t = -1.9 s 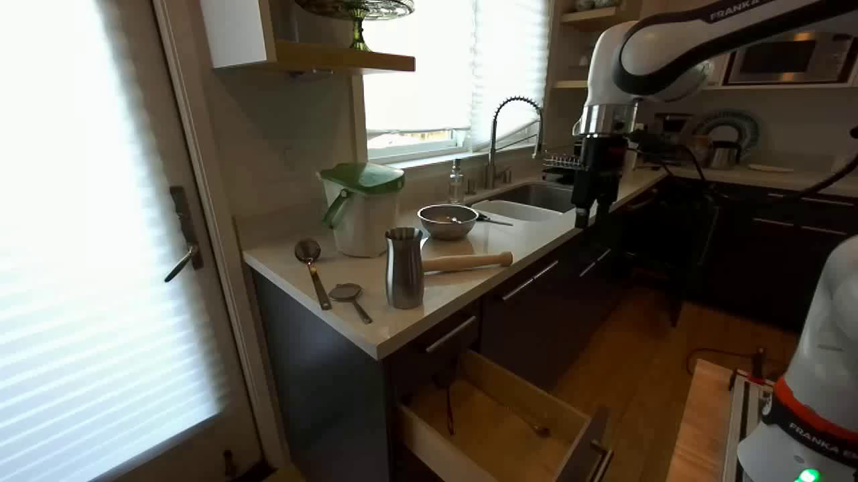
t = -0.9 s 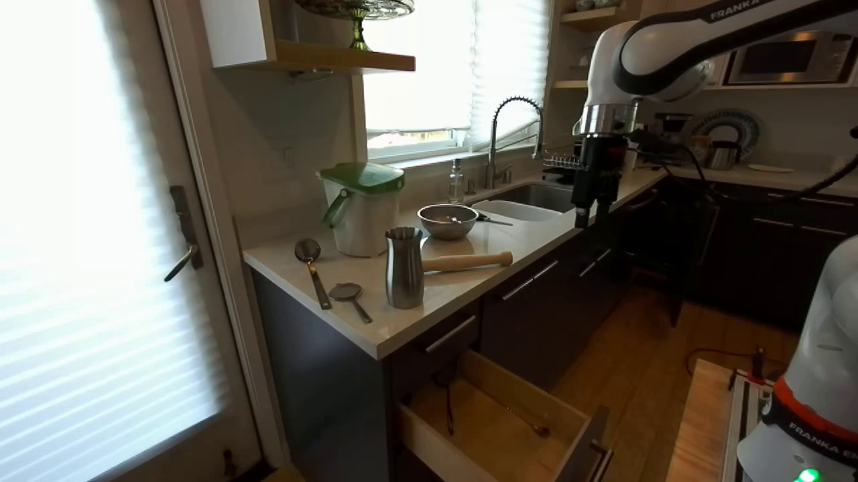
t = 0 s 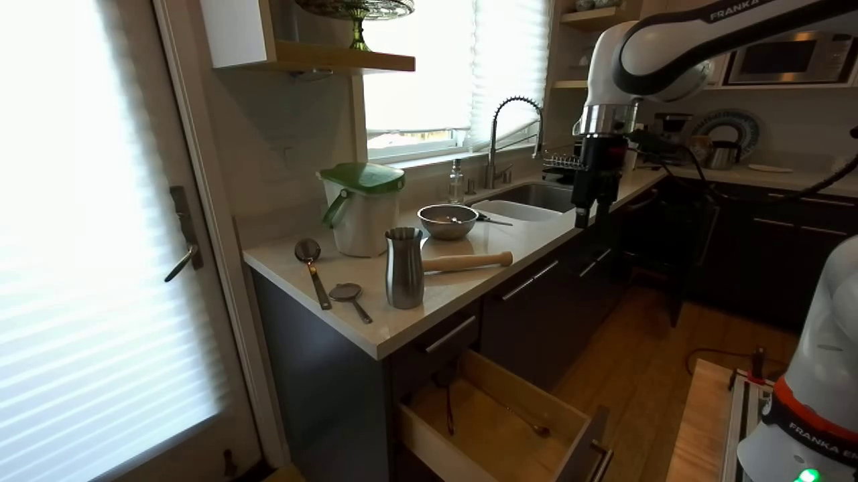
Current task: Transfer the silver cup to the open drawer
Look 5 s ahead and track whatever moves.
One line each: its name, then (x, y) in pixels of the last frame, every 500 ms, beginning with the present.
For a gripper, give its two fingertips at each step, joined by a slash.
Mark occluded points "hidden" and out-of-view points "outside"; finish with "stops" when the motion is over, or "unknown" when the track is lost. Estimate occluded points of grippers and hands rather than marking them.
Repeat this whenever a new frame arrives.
gripper: (600, 224)/(582, 228) (588, 219)/(570, 225) (539, 224)/(520, 237) (480, 226)/(463, 239) (476, 235)/(463, 250) (464, 238)/(450, 249) (447, 247)/(436, 253) (446, 248)/(441, 254) (448, 252)/(446, 259) (439, 246)/(437, 254) (429, 249)/(427, 259)

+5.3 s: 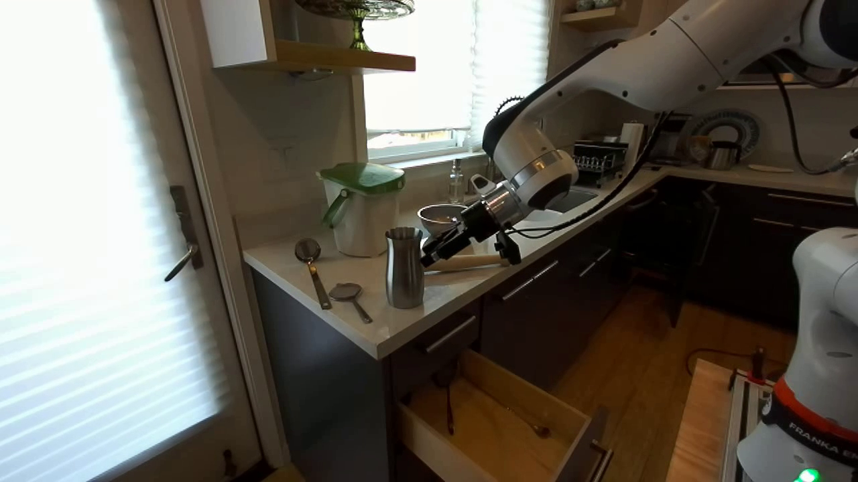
silver cup: (405, 268) (404, 268) (404, 268) (404, 268) (405, 268) (406, 269) (426, 275) (455, 291) (487, 312) (508, 334) (524, 361)
gripper: (424, 254)/(423, 265) (415, 253)/(416, 265) (410, 247)/(409, 260) (404, 252)/(404, 266) (398, 251)/(397, 263) (401, 252)/(399, 262) (419, 259)/(417, 267) (445, 276)/(442, 281) (474, 297)/(470, 301) (493, 320)/(487, 324) (511, 347)/(502, 353)

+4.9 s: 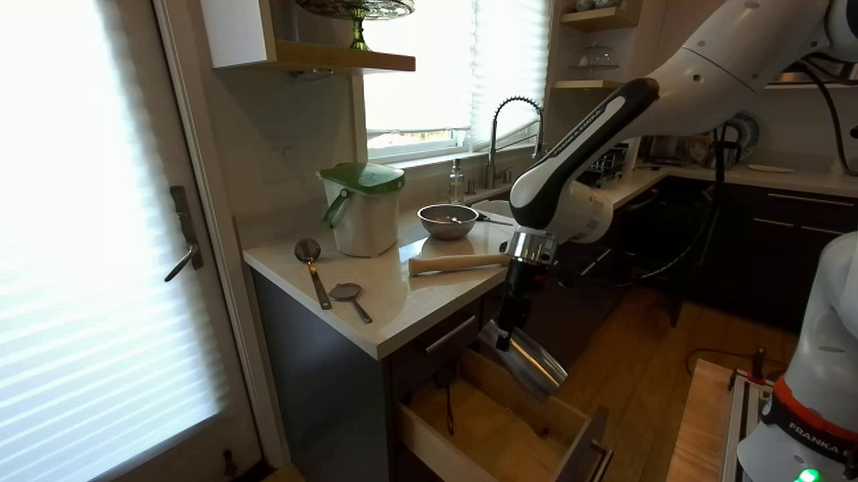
silver cup: (524, 360) (521, 366) (523, 375) (525, 394) (522, 409) (519, 419) (516, 427) (514, 434) (513, 440) (520, 441) (525, 440)
gripper: (512, 346)/(502, 351) (511, 351)/(500, 357) (511, 359)/(500, 365) (515, 381)/(502, 389) (515, 397)/(498, 405) (512, 402)/(493, 412) (513, 411)/(492, 424) (509, 421)/(486, 434) (512, 427)/(488, 439) (520, 426)/(496, 439) (524, 425)/(501, 439)

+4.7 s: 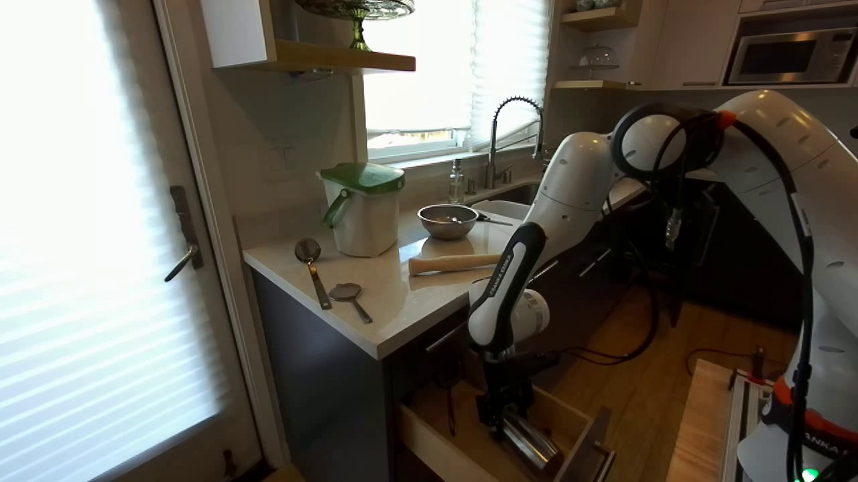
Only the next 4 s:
silver cup: (524, 440) (525, 440) (525, 440) (524, 440) (525, 439) (527, 437) (530, 434) (535, 428) (539, 427)
gripper: (523, 426)/(500, 439) (524, 425)/(501, 439) (525, 426)/(501, 440) (522, 421)/(494, 437) (517, 412)/(489, 427) (522, 396)/(494, 411) (525, 373)/(498, 387) (516, 340)/(490, 354) (502, 310)/(479, 324)

